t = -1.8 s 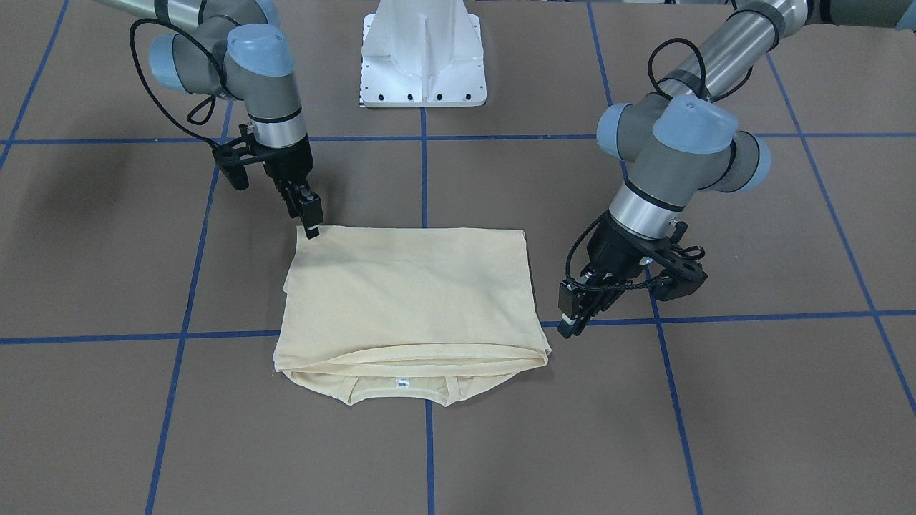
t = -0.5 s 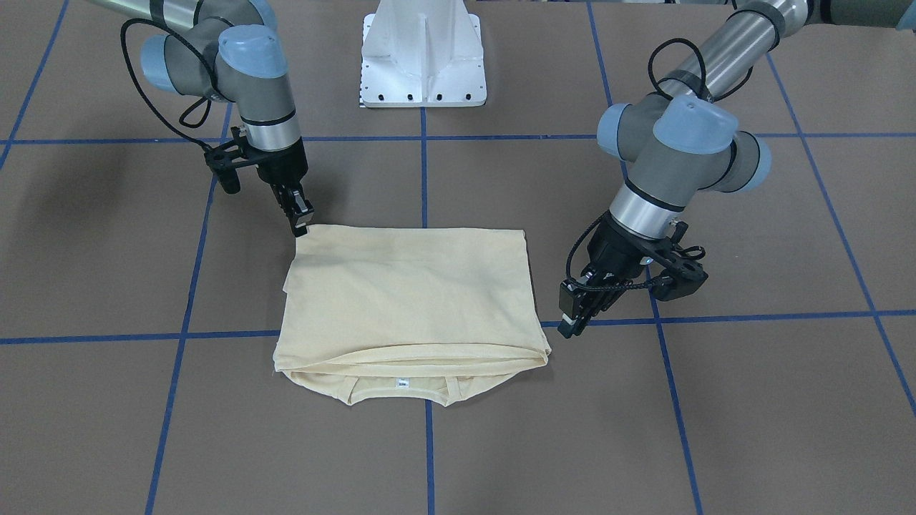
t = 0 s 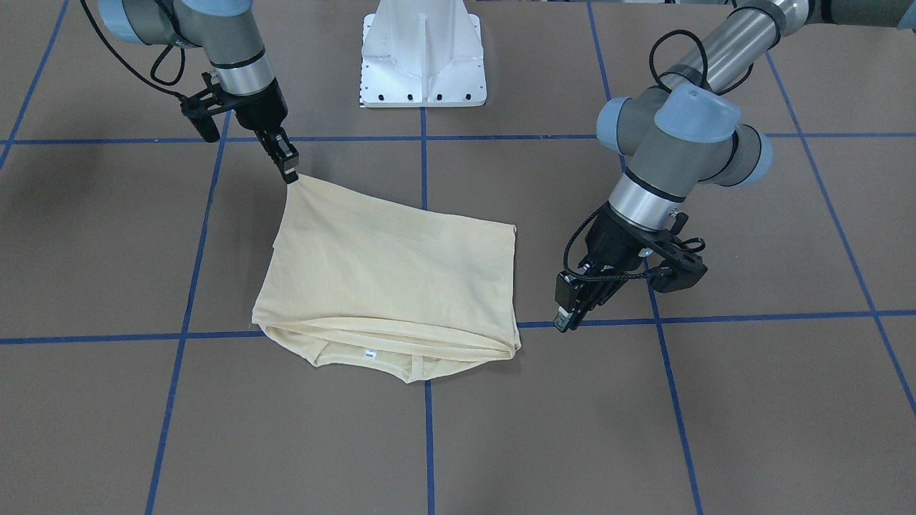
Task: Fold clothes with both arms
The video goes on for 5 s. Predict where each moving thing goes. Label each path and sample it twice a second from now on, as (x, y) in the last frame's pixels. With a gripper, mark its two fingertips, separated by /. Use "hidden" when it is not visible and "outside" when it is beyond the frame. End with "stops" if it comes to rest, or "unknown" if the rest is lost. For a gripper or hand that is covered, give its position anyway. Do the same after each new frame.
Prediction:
cream T-shirt: (389, 282) (377, 239) (365, 200) (365, 200) (365, 200) (365, 200) (365, 200) (366, 201) (370, 203) (385, 221) (410, 255)
robot's left gripper: (567, 328)/(558, 330) (559, 315)/(550, 317) (541, 274)/(530, 276) (511, 219)/(496, 223) (497, 189)/(480, 193) (496, 189)/(479, 194) (497, 196)/(481, 200) (495, 202)/(480, 206) (491, 208)/(490, 208) (501, 253)/(500, 253) (494, 352)/(494, 352)
robot's right gripper: (292, 182)/(291, 182) (324, 106)/(324, 106) (336, 80)/(323, 72) (326, 103)/(302, 85) (343, 156)/(320, 137) (344, 174)/(321, 154) (343, 180)/(320, 160) (340, 186)/(318, 165) (340, 190)/(317, 168) (340, 190)/(317, 168) (342, 197)/(319, 176)

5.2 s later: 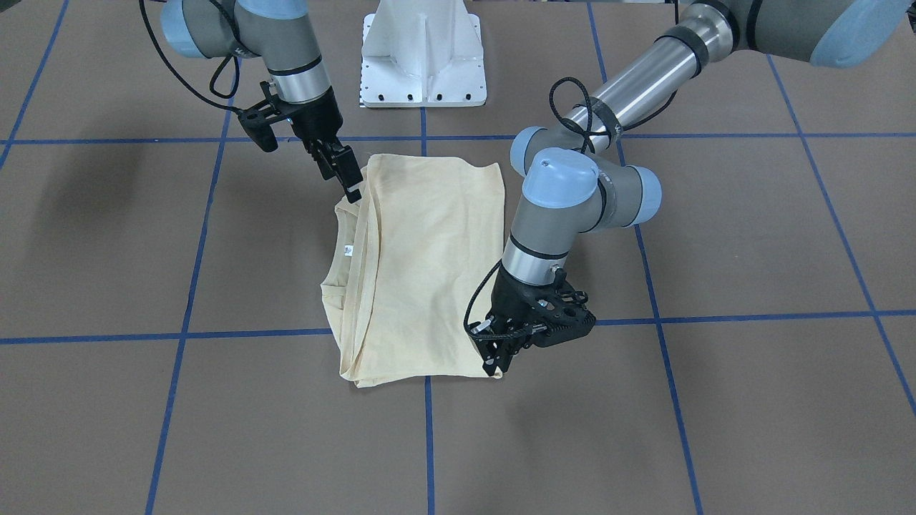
robot's left gripper: (496, 370)/(492, 371) (521, 343)/(502, 347) (529, 331)/(510, 334) (529, 330)/(510, 334) (529, 330)/(510, 334) (529, 330)/(510, 334) (528, 327)/(509, 330) (535, 254)/(519, 256) (499, 180)/(485, 183) (491, 157)/(476, 162) (488, 156)/(475, 161)
robot's right gripper: (354, 201)/(330, 179) (380, 183)/(355, 164) (386, 174)/(363, 154) (380, 184)/(359, 165) (376, 185)/(363, 173) (373, 181)/(368, 177) (372, 175)/(372, 175) (361, 171)/(360, 170) (352, 170)/(351, 169) stops

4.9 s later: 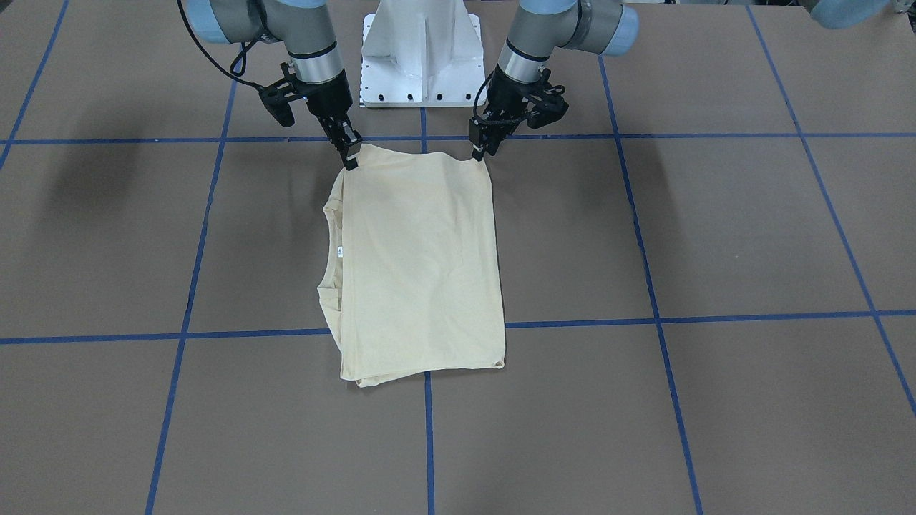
robot's left gripper: (489, 156)/(475, 161) (486, 155)/(474, 160) (484, 154)/(473, 159) (478, 156)/(474, 157) (475, 153)/(474, 153) (483, 119)/(483, 120) (482, 106)/(481, 106) (493, 180)/(493, 180) (508, 252)/(508, 252) (510, 293)/(510, 293) (524, 315)/(517, 318)
robot's right gripper: (352, 169)/(351, 168) (351, 169)/(351, 169) (351, 169)/(351, 169) (351, 169)/(351, 169) (351, 169)/(350, 169) (343, 154)/(342, 153) (337, 139)/(337, 139) (338, 213)/(338, 212) (337, 277)/(337, 276) (346, 315)/(346, 314) (351, 359)/(334, 344)

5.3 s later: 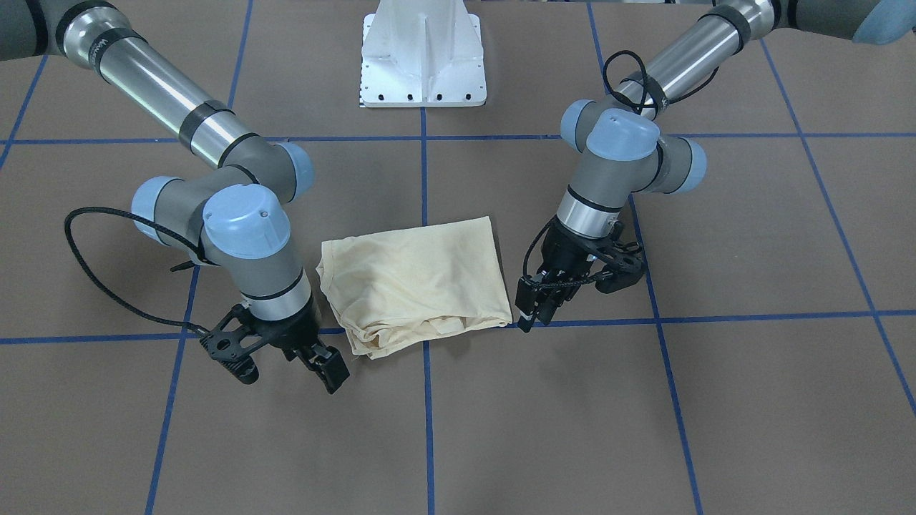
robot's left gripper: (541, 323)/(522, 330) (581, 305)/(559, 305) (718, 288)/(691, 279) (899, 258)/(866, 246) outside outside outside outside outside outside outside
robot's right gripper: (333, 387)/(297, 360) (238, 404)/(194, 379) (18, 387)/outside outside outside outside outside outside outside outside outside

